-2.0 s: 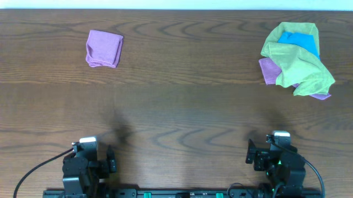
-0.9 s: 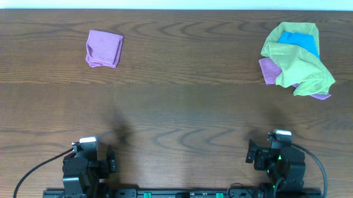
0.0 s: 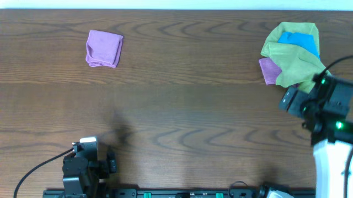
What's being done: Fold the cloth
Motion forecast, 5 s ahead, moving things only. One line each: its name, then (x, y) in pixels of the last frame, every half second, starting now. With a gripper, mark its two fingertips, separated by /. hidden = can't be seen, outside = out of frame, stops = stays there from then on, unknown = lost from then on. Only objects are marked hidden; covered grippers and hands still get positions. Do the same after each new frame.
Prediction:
light green cloth: (301, 68) (301, 68) (301, 68) (300, 68) (279, 72) (229, 83) (179, 95) (176, 98) (190, 92) stops
robot's right gripper: (288, 91)/(318, 103) (290, 67)/(318, 78) (287, 62)/(312, 71) (297, 65)/(298, 66) (301, 59)/(301, 59) (237, 65)/(237, 65) (168, 81)/(168, 81) (203, 76)/(212, 75) (213, 70)/(234, 70) (198, 87)/(214, 83) (201, 90)/(214, 87)

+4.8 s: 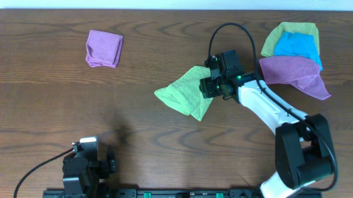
light green cloth: (190, 92) (190, 92) (190, 92) (194, 91) (199, 90) (200, 90) (200, 90) (200, 90) (200, 90) (200, 90) (203, 90)
robot's right gripper: (200, 88)/(214, 85) (207, 88)/(214, 86) (215, 85)/(215, 85) (227, 54)/(227, 54) (249, 46)/(269, 46) (202, 68)/(219, 61) (196, 86)/(209, 79) (204, 85)/(214, 80) (207, 84)/(213, 80) (213, 79)/(213, 79) (237, 59)/(237, 59)

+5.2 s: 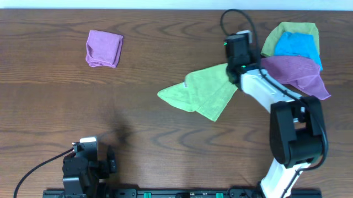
light green cloth: (205, 90) (210, 87) (214, 84) (218, 81) (218, 81) (218, 81) (218, 81) (214, 79) (210, 77) (200, 72) (194, 70)
robot's right gripper: (252, 53)/(252, 53) (254, 45)/(273, 44) (238, 45)/(257, 42) (203, 72)/(218, 66) (193, 79)/(207, 74) (195, 81)/(207, 77) (202, 77)/(203, 77) (198, 67)/(198, 67) (186, 45)/(186, 45) (162, 36)/(162, 36) (153, 50)/(176, 41)

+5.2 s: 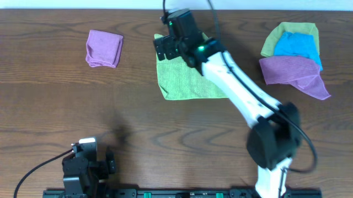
light green cloth: (192, 69) (192, 69) (192, 69) (192, 69) (192, 69) (192, 69) (192, 68) (191, 69) (186, 71) (183, 75) (179, 79)
robot's left gripper: (82, 149)/(110, 147) (82, 148)/(110, 147) (98, 135)/(125, 139) (120, 113)/(141, 112) (144, 100)/(157, 89) (159, 94)/(168, 80) (173, 92)/(175, 89) (166, 93)/(166, 93) (160, 97)/(160, 97) (156, 99)/(156, 99) (154, 108)/(154, 108)
robot's right gripper: (158, 44)/(183, 36) (199, 59)/(225, 56) (212, 87)/(236, 87) (214, 90)/(238, 92) (211, 89)/(234, 91) (212, 86)/(236, 89) (212, 88)/(235, 92) (214, 86)/(237, 89) (213, 96)/(233, 103) (209, 93)/(223, 99) (212, 107)/(212, 107)

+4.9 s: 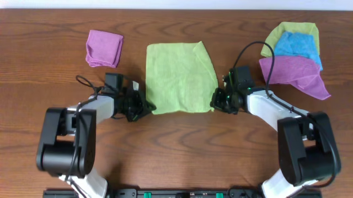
light green cloth: (180, 79) (176, 79) (176, 64) (181, 37) (183, 50) (184, 67) (187, 78) (190, 79) (189, 71) stops
robot's left gripper: (155, 107)/(156, 107) (147, 100)/(147, 100) (145, 69)/(145, 69) (146, 26)/(147, 26) (148, 48)/(149, 48) (151, 75)/(152, 74) (157, 104)/(157, 104) (160, 96)/(161, 96) (158, 74)/(158, 74) (158, 66)/(158, 66) (159, 64)/(159, 64)
robot's right gripper: (211, 105)/(211, 105) (213, 95)/(213, 95) (212, 58)/(212, 58) (219, 21)/(219, 21) (220, 44)/(220, 44) (218, 77)/(218, 77) (221, 105)/(221, 105) (222, 94)/(222, 94) (222, 69)/(222, 69) (221, 63)/(221, 63) (220, 62)/(220, 62)

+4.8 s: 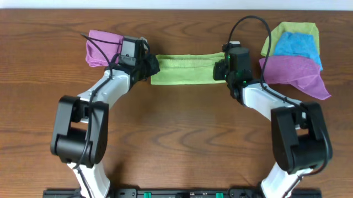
robot's left gripper: (158, 64)/(159, 64) (159, 65)/(159, 65) (149, 66)/(162, 61) (162, 56)/(162, 56) (166, 63)/(166, 63) (165, 66)/(166, 66) stops
robot's right gripper: (220, 62)/(220, 62) (220, 59)/(220, 59) (214, 60)/(231, 60) (214, 57)/(239, 62) (218, 64)/(238, 76) (218, 55)/(236, 68) (215, 55)/(231, 67) (213, 53)/(226, 64) (214, 58)/(230, 68) (220, 59)/(234, 68) (216, 60)/(229, 68)

